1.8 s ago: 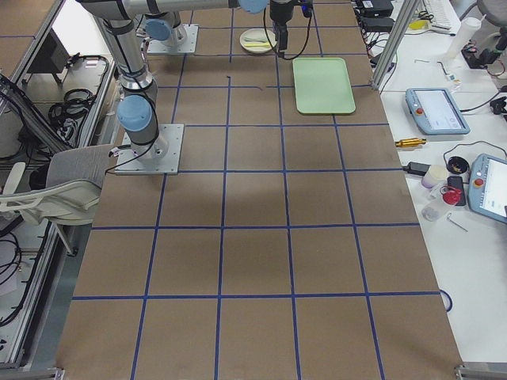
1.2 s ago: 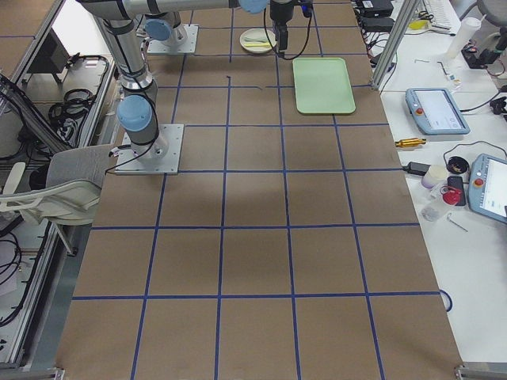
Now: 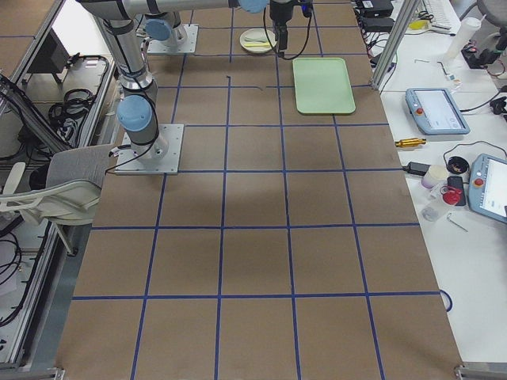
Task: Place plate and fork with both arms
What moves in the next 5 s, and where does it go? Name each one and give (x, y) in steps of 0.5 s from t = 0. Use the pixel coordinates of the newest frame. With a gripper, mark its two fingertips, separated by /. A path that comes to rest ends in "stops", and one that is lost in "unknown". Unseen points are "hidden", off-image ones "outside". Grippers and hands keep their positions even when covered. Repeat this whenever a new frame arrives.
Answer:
white round plate: (257, 40) (257, 40) (257, 40) (257, 40) (257, 40) (257, 41) (259, 41) (271, 41) (297, 39) (313, 55) (322, 66)
yellow plastic fork: (257, 44) (257, 44) (257, 44) (257, 44) (257, 44) (257, 44) (258, 45) (270, 44) (295, 42) (311, 59) (321, 70)
pale green spoon: (258, 39) (258, 39) (258, 39) (258, 39) (258, 39) (258, 39) (260, 40) (272, 39) (296, 38) (312, 54) (321, 66)
robot's left gripper: outside outside outside/(265, 10) (253, 18)/(254, 27) (245, 26)/(247, 33) (248, 32)/(249, 34) (252, 33)/(253, 33) (261, 31)/(261, 32) (284, 32)/(284, 32) (303, 45)/(303, 45) (311, 60)/(311, 60)

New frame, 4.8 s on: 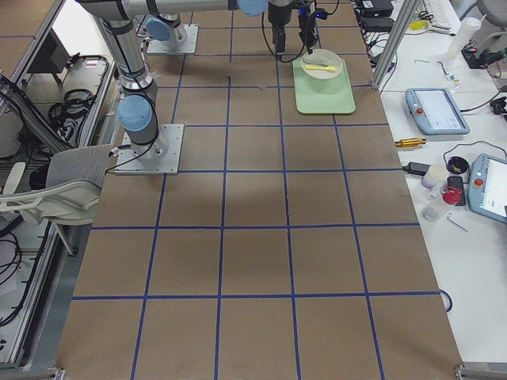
white round plate: (322, 63) (323, 69) (323, 75) (324, 79) stops
yellow plastic fork: (321, 68) (321, 73) (322, 79) stops
pale green spoon: (321, 63) (321, 69) (322, 74) stops
robot's left gripper: (309, 54)/(309, 54) (312, 66)/(312, 66) (310, 68)/(312, 69) (307, 43)/(316, 49) (295, 10)/(302, 18) outside outside stops
robot's right gripper: (276, 44)/(278, 59) (275, 45)/(278, 59) (275, 45)/(278, 59) (276, 45)/(278, 59) (276, 45)/(279, 60) (277, 45)/(280, 60) (284, 44)/(287, 59) (303, 46)/(306, 59) (317, 57)/(320, 70) (319, 68)/(322, 80) (315, 76)/(318, 87)

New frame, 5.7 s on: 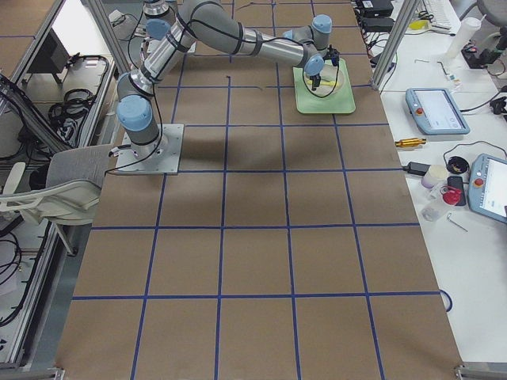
yellow plastic fork: (324, 83) (324, 82) (324, 81) (323, 79) (328, 86) (329, 92) (326, 98) (323, 103) stops
robot's right gripper: (311, 80)/(313, 89) (312, 83)/(313, 88) (312, 84)/(313, 88) (312, 80)/(313, 84) (321, 83)/(322, 87) (314, 100)/(315, 104) (311, 103)/(313, 108) (310, 85)/(314, 99) (290, 58)/(293, 72) (271, 46)/(274, 61) (268, 46)/(270, 61)

